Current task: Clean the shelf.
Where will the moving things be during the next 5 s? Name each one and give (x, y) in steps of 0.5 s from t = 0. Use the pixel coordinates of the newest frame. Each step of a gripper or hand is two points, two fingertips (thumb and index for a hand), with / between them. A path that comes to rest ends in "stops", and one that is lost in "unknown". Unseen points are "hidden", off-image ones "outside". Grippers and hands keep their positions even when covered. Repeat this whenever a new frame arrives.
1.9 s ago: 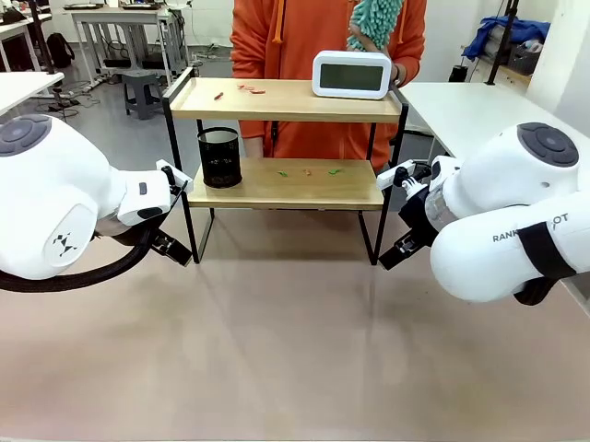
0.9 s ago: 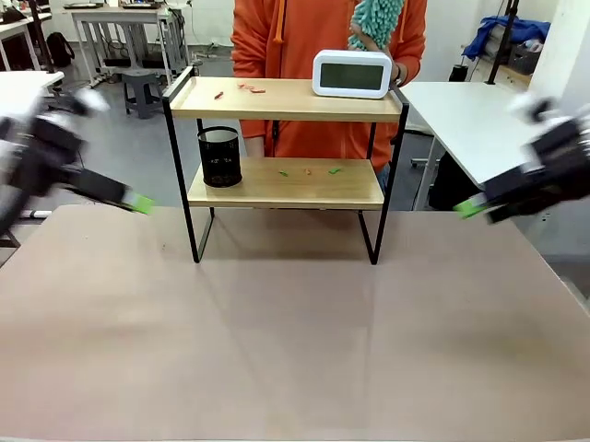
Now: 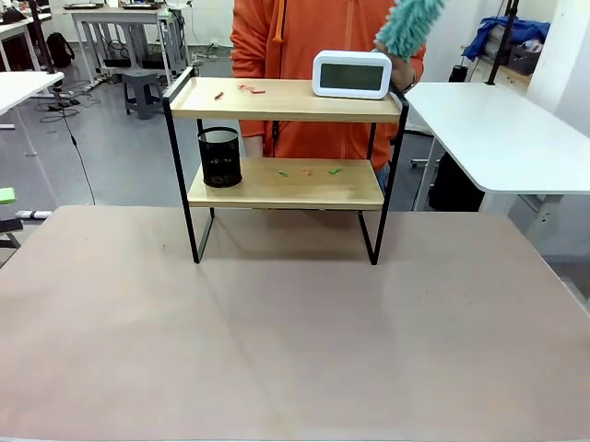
turquoise microfiber duster: (412, 17) (440, 87) (452, 120) (452, 122) (451, 124) (450, 127) (450, 128) (450, 127) (490, 128) (553, 160) (567, 175)
hand on the left: (265, 182)/(257, 196) (265, 182)/(258, 196) (265, 182)/(258, 196) (265, 182)/(258, 196) (265, 182)/(258, 196) (265, 182)/(258, 196) (265, 182)/(258, 196) (270, 182)/(263, 195) (282, 178)/(275, 192) (270, 178)/(263, 193) (254, 186)/(246, 199)
hand on the right: (376, 42)/(374, 52) (398, 88)/(383, 104) (408, 107)/(386, 127) (408, 108)/(384, 128) (408, 109)/(384, 129) (407, 110)/(383, 130) (407, 110)/(383, 130) (406, 110)/(383, 129) (399, 165)/(394, 180) (386, 193)/(392, 208) (378, 195)/(386, 209)
robot's right gripper: outside outside outside (554, 161)/(548, 114) (491, 152)/(481, 107) (471, 151)/(464, 116) (465, 145)/(460, 124) (463, 139)/(461, 133) (492, 140)/(491, 133) outside outside

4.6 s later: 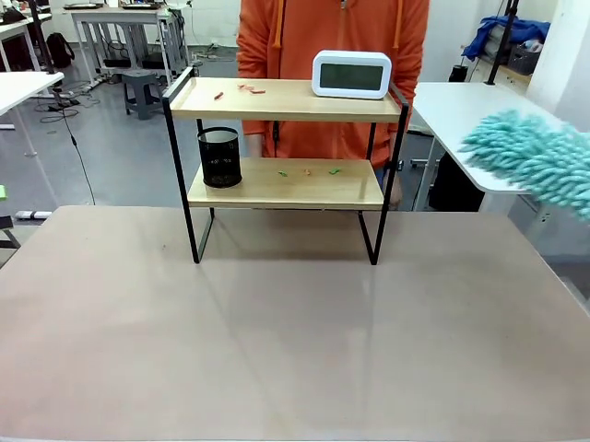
turquoise microfiber duster: (567, 170) (567, 176) (565, 176) (565, 176) (565, 172) (521, 29) (489, 46) (433, 58) (377, 71) (338, 77) (309, 79)
white digital clock: (351, 75) (351, 75) (351, 75) (337, 20) (318, 2) (320, 4) (324, 1) hidden hidden hidden hidden
pink paper scrap: (245, 87) (245, 87) (245, 87) (245, 87) (245, 87) (245, 87) (245, 87) (245, 87) (245, 87) (240, 87) (230, 87)
red paper scrap: (258, 92) (258, 92) (258, 92) (258, 92) (258, 92) (258, 92) (258, 92) (258, 92) (258, 92) (252, 93) (242, 94)
hand on the left: (265, 179)/(257, 193) (251, 188)/(243, 201) outside outside outside outside outside outside (276, 178)/(268, 192) stops
hand on the right: (383, 193)/(390, 209) (377, 195)/(385, 209) (349, 34)/(372, 11) (336, 33)/(338, 6) (333, 5)/(306, 5) (333, 9)/(307, 5) (340, 2)/(313, 0) (359, 1)/(332, 0) (377, 0)/(351, 0) (383, 3)/(358, 2) (381, 8)/(357, 5)
robot's right gripper: outside outside outside outside outside (571, 65)/(566, 62) (539, 75)/(533, 73) (447, 66)/(441, 65) (382, 82)/(376, 81) (378, 105)/(371, 104) (348, 102)/(341, 102)

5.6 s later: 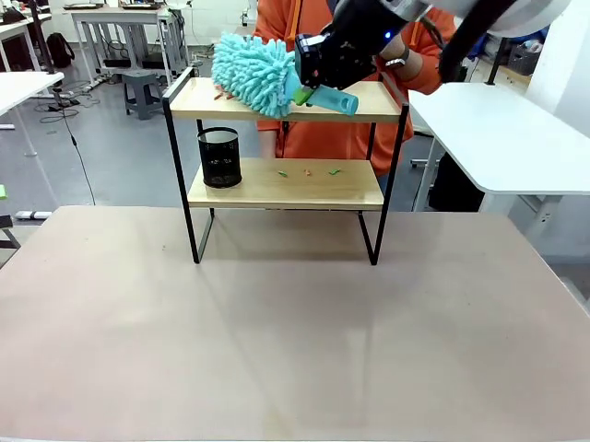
turquoise microfiber duster: (275, 81) (290, 84) (306, 86) (387, 99) (484, 115) (581, 131) (581, 129) (581, 128) (581, 126) (533, 148) (485, 171)
white digital clock: hidden hidden hidden hidden hidden (366, 6) (361, 29) (356, 52) (350, 75) stops
black mesh pen holder: (220, 157) (220, 157) (220, 157) (220, 157) (220, 157) (220, 157) (234, 145) (248, 132) (262, 120) (277, 81) (292, 42)
red paper scrap: (218, 96) (208, 192) (198, 289) (195, 308) stops
pink paper scrap: (219, 87) (209, 171) (198, 254) (196, 271) stops
red paper scrap: (230, 96) (225, 178) (219, 260) (218, 276) stops
hand on the left: (277, 177)/(270, 192) (278, 177)/(271, 192) (279, 177)/(272, 192) (279, 177)/(272, 192) (279, 177)/(271, 192) (278, 177)/(271, 192) (277, 155)/(263, 173) (277, 134)/(255, 155) (276, 112)/(247, 136) (285, 72)/(265, 87) (295, 32)/(283, 39)
hand on the right: (378, 14)/(355, 9) (383, 8)/(357, 5) (387, 1)/(358, 1) (385, 0)/(359, 0) (382, 0)/(359, 1) (379, 0)/(360, 1) (381, 64)/(370, 70) (384, 129)/(380, 140) (386, 193)/(391, 209) outside outside
robot's right gripper: (304, 102)/(298, 100) (326, 118)/(321, 117) (385, 111)/(385, 107) (489, 83)/(491, 77) outside outside outside outside outside outside (562, 238)/(560, 236)

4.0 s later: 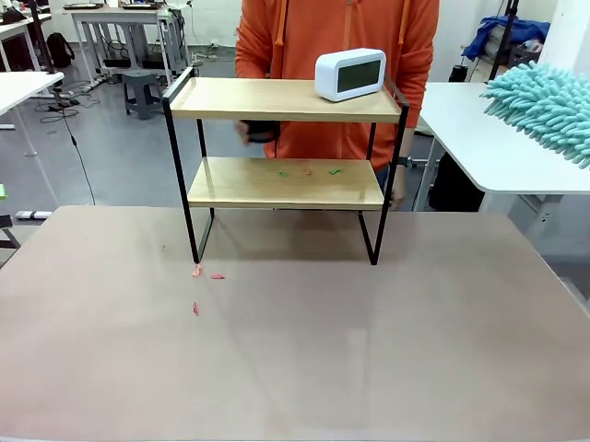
turquoise microfiber duster: (581, 126) (533, 148) (485, 171) (447, 182) (425, 178) (402, 173) (384, 170) (373, 170) (358, 171) (334, 177) (310, 185)
black mesh pen holder: (262, 120) (277, 81) (292, 42) (307, 17) (324, 15) (341, 13) (348, 11) (341, 12) (334, 13) (326, 14) (323, 17)
small green paper scrap: (282, 173) (282, 173) (282, 173) (282, 173) (282, 173) (282, 173) (282, 173) (282, 173) (282, 173) (279, 176) (263, 191)
orange-pink paper scrap: (307, 172) (307, 172) (307, 172) (307, 172) (307, 172) (307, 172) (307, 172) (307, 172) (305, 173) (290, 176) (257, 185)
hand on the left: (276, 112)/(247, 136) (285, 72)/(265, 87) (295, 32)/(283, 39) (306, 7)/(301, 8) (321, 6)/(320, 7) (336, 4)/(338, 5) (342, 4)/(347, 4) (335, 4)/(339, 5) (328, 5)/(332, 6) (318, 5)/(323, 6) (315, 7)/(319, 8)
robot's right gripper: outside outside (562, 238)/(560, 236) (521, 227)/(518, 224) (463, 238)/(458, 236) (422, 210)/(417, 209) (401, 199)/(396, 197) (392, 191)/(387, 189) (374, 200)/(369, 198) (349, 207)/(344, 205) (336, 215)/(331, 213)

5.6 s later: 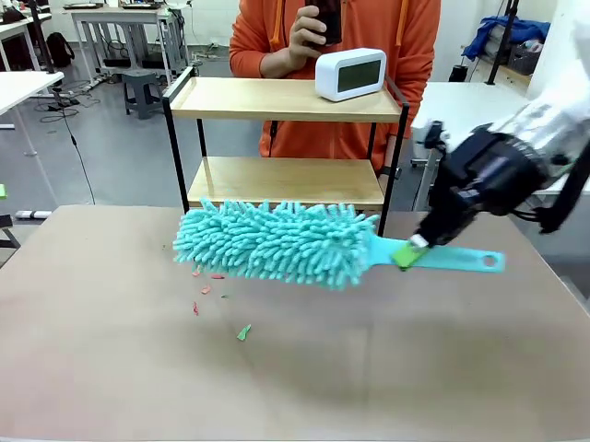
turquoise microfiber duster: (327, 248) (443, 172) (525, 125) (559, 121) (586, 116) (585, 106) (585, 82) (551, 41) (502, 140) (450, 213) (429, 225)
black mesh pen holder: (323, 18) (323, 18) (323, 19) (322, 20) (309, 42) (254, 134) (228, 153) stops
hand on the left: (315, 9)/(319, 11) (316, 10)/(320, 12) (316, 11)/(320, 13) (315, 12)/(319, 13) (305, 32)/(303, 38) (268, 120)/(236, 140) (257, 146)/(219, 161) (271, 165)/(263, 178) (265, 178)/(257, 192) stops
robot's left gripper: (5, 195)/(13, 220) (5, 194)/(12, 220) (5, 194)/(12, 219) (5, 194)/(12, 220) (5, 194)/(12, 219) (5, 194)/(12, 219) (12, 180)/(26, 206) (5, 113)/(87, 149) (0, 131)/(90, 168) (113, 157)/(178, 191) (206, 184)/(251, 208)
robot's right gripper: (398, 265)/(397, 263) (472, 244)/(475, 240) outside outside outside outside outside outside outside (575, 227)/(583, 228) (563, 249)/(572, 249)

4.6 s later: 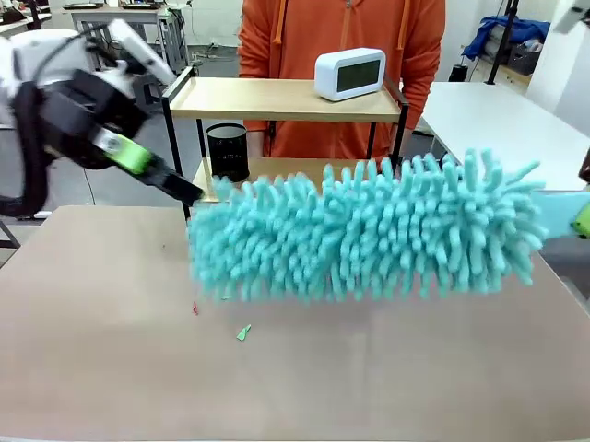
turquoise microfiber duster: (438, 227) (427, 225) (416, 223) (406, 221) (407, 221) (407, 222) (407, 223) (381, 205) (347, 182) (297, 169) (221, 171)
robot's left gripper: (142, 165)/(200, 197) (209, 190)/(256, 214) (218, 241)/(271, 260) (237, 263)/(268, 272) (256, 268)/(265, 270) (258, 273)/(267, 274) (258, 274)/(266, 276) (253, 272)/(262, 273) (227, 271)/(236, 273) (173, 196)/(184, 199) (23, 122)/(33, 126)
robot's right gripper: (573, 232)/(581, 232) (557, 247)/(566, 247) (523, 215)/(530, 214) (521, 222)/(527, 220) (522, 222)/(528, 220) (522, 226)/(528, 225) (515, 222)/(556, 210) (511, 172)/(541, 134) (520, 209)/(527, 162) stops

